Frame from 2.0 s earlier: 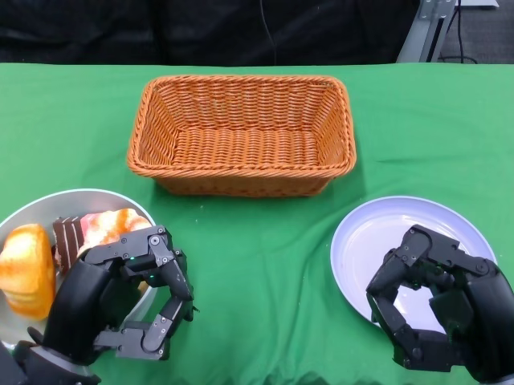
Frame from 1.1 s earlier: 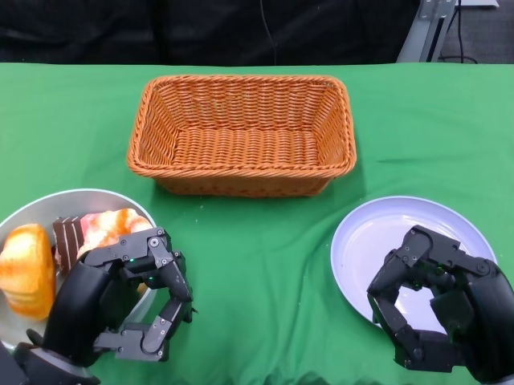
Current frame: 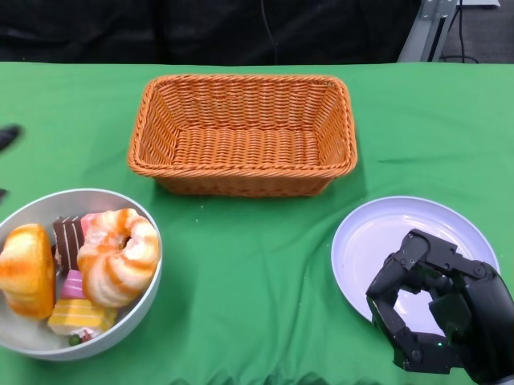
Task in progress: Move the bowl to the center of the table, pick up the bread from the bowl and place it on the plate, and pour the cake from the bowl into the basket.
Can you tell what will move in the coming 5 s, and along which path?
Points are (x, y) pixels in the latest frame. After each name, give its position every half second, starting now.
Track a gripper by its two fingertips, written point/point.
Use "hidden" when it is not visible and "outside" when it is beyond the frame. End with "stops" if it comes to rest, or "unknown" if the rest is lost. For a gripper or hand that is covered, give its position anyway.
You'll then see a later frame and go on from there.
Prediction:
gray bowl: (71, 274) (71, 274) (71, 274) (71, 274) (74, 274) (84, 272) (119, 270) (160, 269) (201, 267) (240, 273) (252, 276)
ring-shaped bread: (118, 257) (118, 257) (118, 257) (118, 257) (122, 256) (132, 253) (165, 249) (204, 245) (243, 241) (279, 246) (290, 248)
golden croissant: (27, 271) (27, 271) (27, 271) (27, 271) (32, 271) (47, 270) (83, 271) (124, 272) (165, 274) (201, 282) (212, 285)
chocolate cake slice: (69, 245) (69, 245) (69, 245) (69, 245) (72, 244) (79, 243) (108, 243) (142, 243) (176, 243) (210, 247) (220, 250)
salmon-pink cake slice: (97, 238) (97, 238) (97, 238) (97, 238) (100, 238) (108, 237) (136, 236) (170, 235) (203, 233) (236, 237) (245, 240)
magenta cake slice: (88, 286) (88, 286) (88, 286) (88, 286) (91, 285) (99, 283) (132, 282) (172, 280) (211, 278) (248, 283) (260, 286)
yellow cake slice: (81, 320) (81, 320) (81, 320) (81, 320) (85, 319) (95, 317) (131, 315) (174, 314) (217, 312) (255, 317) (267, 320)
left gripper: (6, 192)/(21, 130) outside outside outside outside (33, 222)/(5, 190) (66, 229)/(39, 194) (108, 237)/(81, 198) (150, 245)/(123, 203) (187, 259)/(161, 211) (191, 257)/(162, 203)
right gripper: (372, 298)/(369, 294) (371, 300)/(368, 296) (370, 302)/(367, 298) (370, 303)/(367, 300) (369, 306)/(366, 302) (369, 305)/(366, 301) (368, 304)/(365, 300) (367, 303)/(364, 299) stops

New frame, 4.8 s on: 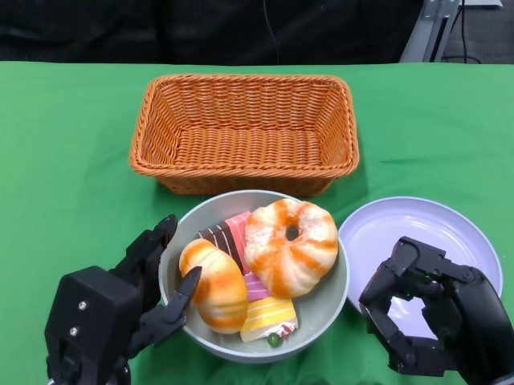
left gripper: (200, 267)/(174, 216) (177, 243)/(145, 183) (123, 207)/(113, 160) (111, 209)/(109, 175) (99, 211)/(106, 190) (87, 213)/(102, 205) (102, 215)/(115, 208) (106, 215)/(119, 208) (111, 214)/(124, 208) (115, 214)/(128, 209) (117, 215)/(131, 210)
right gripper: (365, 306)/(361, 302) (363, 305)/(360, 301) (366, 302)/(363, 298) (356, 309)/(336, 281) (346, 317)/(308, 265) (336, 324)/(281, 249) (331, 263)/(284, 200) (324, 279)/(275, 224) (316, 295)/(267, 248) (309, 311)/(259, 272) (303, 317)/(257, 280)

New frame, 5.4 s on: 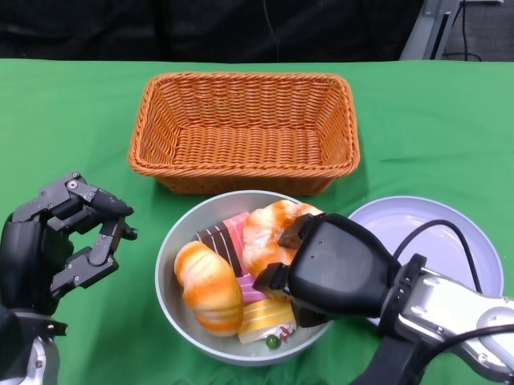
ring-shaped bread: (289, 249) (288, 249) (286, 249) (281, 250) (273, 225) (285, 215) (318, 212) (398, 218) (420, 230) (438, 232) (439, 239)
left gripper: (119, 217)/(133, 212) (119, 214)/(133, 209) (122, 214)/(135, 209) (125, 215)/(138, 209) (121, 218)/(136, 212) (120, 219)/(135, 213) (120, 219)/(133, 214) (116, 221)/(127, 215) (113, 221)/(124, 215) (113, 224)/(124, 219) (113, 225)/(124, 220)
right gripper: (298, 322)/(255, 286) (296, 316)/(255, 282) (289, 307)/(249, 286) (279, 303)/(245, 289) (261, 278)/(232, 264) (270, 273)/(245, 259) (300, 273)/(279, 259) (375, 270)/(356, 251) (398, 276)/(377, 254) (417, 271)/(396, 250) (420, 275)/(398, 247)

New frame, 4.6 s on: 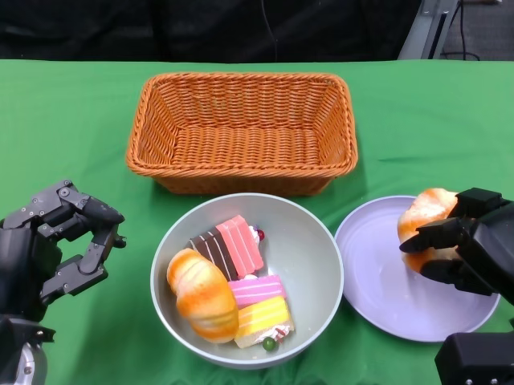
ring-shaped bread: (442, 233) (438, 241) (434, 249) (434, 252) (434, 253) hidden (434, 253) stops
left gripper: (113, 225)/(124, 220) (113, 225)/(124, 220) (113, 225)/(124, 220) (111, 225)/(123, 218) (112, 227)/(123, 220) (112, 227)/(123, 220) (115, 225)/(126, 218) (118, 221)/(131, 215) (119, 217)/(133, 211) stops
right gripper: (421, 270)/(400, 249) (420, 276)/(397, 247) (419, 282)/(394, 245) (420, 290)/(392, 249) (384, 295)/(351, 240) (342, 299)/(298, 239) (312, 297)/(256, 250) (288, 292)/(228, 258) (270, 297)/(209, 269) (260, 311)/(198, 286) (252, 320)/(187, 303)

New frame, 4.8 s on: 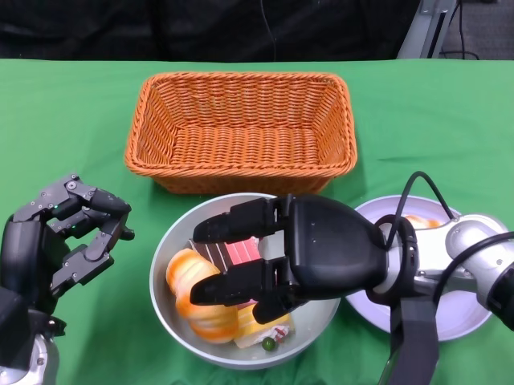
golden croissant: (203, 295) (203, 295) (203, 295) (203, 295) (203, 295) (203, 295) (203, 295) (206, 293) (205, 293) (207, 293) (214, 297)
left gripper: (118, 216)/(131, 209) (115, 212)/(130, 205) (111, 210)/(127, 203) (106, 210)/(121, 203) (100, 209)/(116, 202) (94, 209)/(109, 201) (85, 207)/(99, 200) (93, 210)/(97, 188) (89, 205)/(81, 164) (87, 203)/(77, 163) (86, 203)/(76, 162)
right gripper: (254, 315)/(190, 296) (250, 327)/(181, 314) (247, 335)/(174, 325) (246, 338)/(172, 329) (245, 341)/(171, 332) (245, 342)/(171, 332) (247, 340)/(175, 329) (246, 334)/(179, 322) (240, 333)/(179, 324) (229, 332)/(182, 324) (226, 335)/(190, 329)

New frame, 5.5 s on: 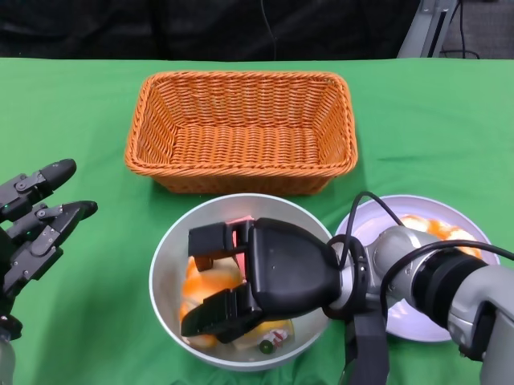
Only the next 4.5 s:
golden croissant: (212, 298) (223, 258) (234, 218) (279, 213) (338, 198) (363, 204) (387, 209) (393, 218) (387, 230) (381, 241)
left gripper: (84, 206)/(76, 164) (83, 208)/(76, 166) (81, 210)/(76, 168) (81, 210)/(78, 168) (81, 210)/(78, 168) (88, 215)/(86, 173) (95, 220)/(94, 179) (100, 223)/(100, 182) (104, 226)/(106, 184) (108, 228)/(111, 186)
right gripper: (220, 338)/(182, 330) (233, 300)/(200, 287) (247, 261)/(218, 244) (292, 253)/(277, 233) (347, 236)/(333, 213) (365, 236)/(353, 214) (384, 236)/(373, 215) (387, 244)/(375, 224) (381, 258)/(365, 238) (374, 272)/(356, 252)

